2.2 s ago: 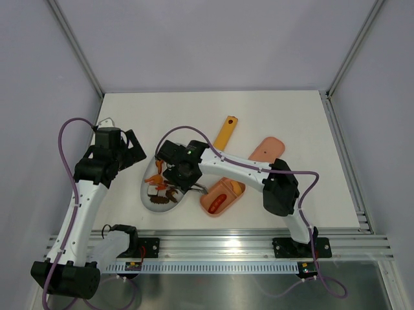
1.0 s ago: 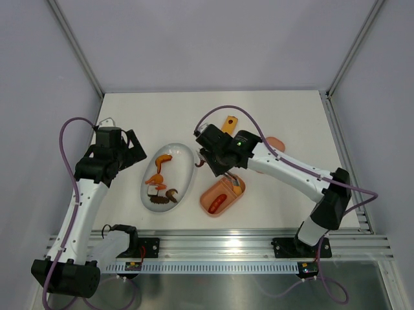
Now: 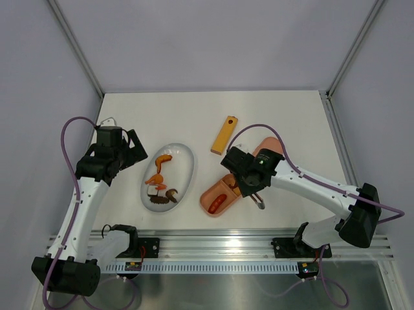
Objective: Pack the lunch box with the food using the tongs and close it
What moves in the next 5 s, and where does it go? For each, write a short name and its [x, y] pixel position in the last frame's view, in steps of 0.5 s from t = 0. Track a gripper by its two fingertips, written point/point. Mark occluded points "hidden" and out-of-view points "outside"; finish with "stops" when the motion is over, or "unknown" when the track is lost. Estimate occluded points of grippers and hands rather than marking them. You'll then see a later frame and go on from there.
right gripper: [245, 195]/[251, 189] [243, 196]/[252, 188] [244, 192]/[254, 185] [250, 191]/[260, 185] [249, 193]/[259, 186] [249, 194]/[258, 187] [248, 196]/[256, 189] [244, 197]/[251, 189] [241, 191]/[249, 184] [244, 193]/[252, 186] [243, 197]/[250, 189]

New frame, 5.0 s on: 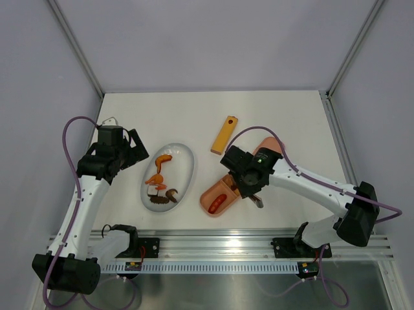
metal tongs: [246, 191] [246, 190] [246, 189] [245, 191] [244, 194] [244, 195] [245, 194] [245, 193] [231, 182] [200, 180] [189, 188]
right gripper: [243, 197]/[250, 189] [243, 196]/[251, 188] [242, 196]/[251, 187] [242, 197]/[250, 189] [241, 200]/[248, 192] [241, 201]/[249, 193] [242, 200]/[250, 192] [242, 199]/[250, 191] [229, 188]/[238, 180] [199, 188]/[205, 178] [188, 196]/[193, 185]

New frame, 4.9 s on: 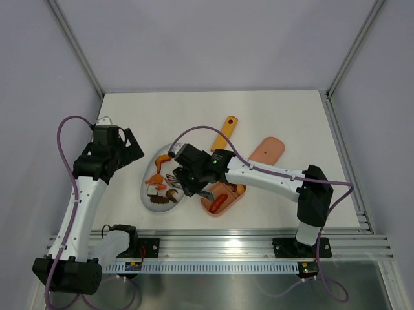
metal tongs: [190, 188] [183, 188] [179, 186] [178, 187] [185, 189] [202, 182] [195, 174] [191, 174] [188, 187] [186, 194] [183, 198]
orange chicken drumstick: [155, 179] [155, 179] [155, 179] [155, 179] [163, 176] [182, 168] [182, 168] [182, 169] hidden hidden hidden
red and white shrimp: [158, 186] [158, 186] [158, 186] [158, 186] [162, 182] [168, 180] stops
right gripper: [189, 196]/[193, 185] [181, 194]/[186, 184] [177, 194]/[182, 183] [175, 194]/[180, 185] [183, 194]/[187, 186] [199, 187]/[205, 179] [193, 180]/[199, 171] [190, 180]/[196, 170] [189, 195]/[192, 184] [186, 202]/[189, 191] [184, 206]/[186, 195]

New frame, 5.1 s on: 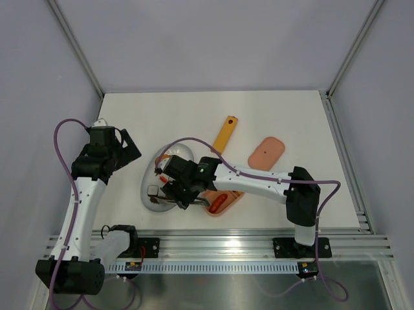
metal tongs: [182, 200] [183, 203] [181, 203] [181, 202] [184, 196] [202, 194] [222, 200] [226, 205] stops
dark spiky sea cucumber: [159, 200] [159, 200] [159, 200] [160, 199] [167, 192] [185, 183] [213, 187] [219, 191] [218, 192] [216, 193] [213, 194]
left gripper: [142, 155]/[124, 163] [142, 155]/[124, 163] [141, 156]/[124, 164] [142, 156]/[124, 165] [142, 156]/[124, 165] [142, 156]/[124, 165] [143, 157]/[125, 165] [146, 161]/[128, 170] stops
right gripper: [184, 207]/[186, 196] [182, 211]/[186, 199] [181, 212]/[184, 199] [182, 210]/[184, 200] [187, 204]/[190, 195] [202, 202]/[207, 193] [220, 206]/[228, 200] [224, 209]/[232, 205] [222, 210]/[231, 206] stops

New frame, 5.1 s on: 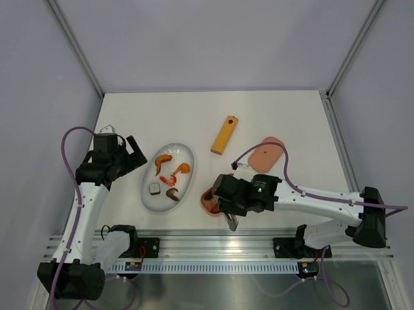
metal tongs: [224, 207] [236, 194] [265, 162] [261, 131] [252, 118] stops
salmon pink lunch box lid: [267, 155] [267, 155] [267, 155] [267, 155] [267, 155] [267, 155] [267, 155] [267, 155] [266, 154] [266, 152] [259, 162]
left gripper: [148, 161]/[129, 170] [148, 161]/[129, 170] [148, 161]/[129, 170] [148, 158]/[129, 167] [147, 159]/[128, 168] [146, 160]/[127, 169] [146, 160]/[127, 169] [148, 159]/[129, 168] [154, 159]/[134, 168] [168, 161]/[147, 168] [211, 161]/[191, 167]
right gripper: [219, 211]/[231, 207] [232, 199]/[242, 196] [260, 168]/[269, 169] [257, 140]/[266, 140] [246, 126]/[258, 126] [243, 122]/[262, 123] [256, 122]/[274, 126] [265, 144]/[276, 148] [272, 160]/[277, 163] [275, 158]/[279, 161] [271, 160]/[276, 164]

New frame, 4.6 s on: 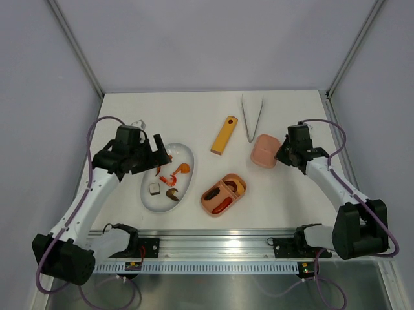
salmon pink lunch box lid: [266, 151] [259, 162] [257, 169] [260, 165] [264, 159] [264, 162] [262, 171] [262, 168] [263, 164] [264, 165] [266, 161]
left gripper: [170, 161]/[149, 169] [213, 160]/[193, 167] [230, 158]/[211, 165] [236, 159]/[218, 165] [241, 161]/[223, 166] [246, 160]/[228, 163] [249, 157]/[232, 160] [246, 159]/[227, 161] [244, 159]/[225, 161] [244, 159]/[226, 161] [246, 161]/[228, 163]
right gripper: [276, 158]/[279, 161] [270, 161]/[276, 166] [266, 168]/[274, 174] [269, 166]/[276, 171] [273, 162]/[278, 165] [272, 161]/[279, 167] [268, 163]/[280, 172] [271, 163]/[280, 170] [276, 160]/[280, 164] [278, 161]/[282, 165] [279, 158]/[283, 162]

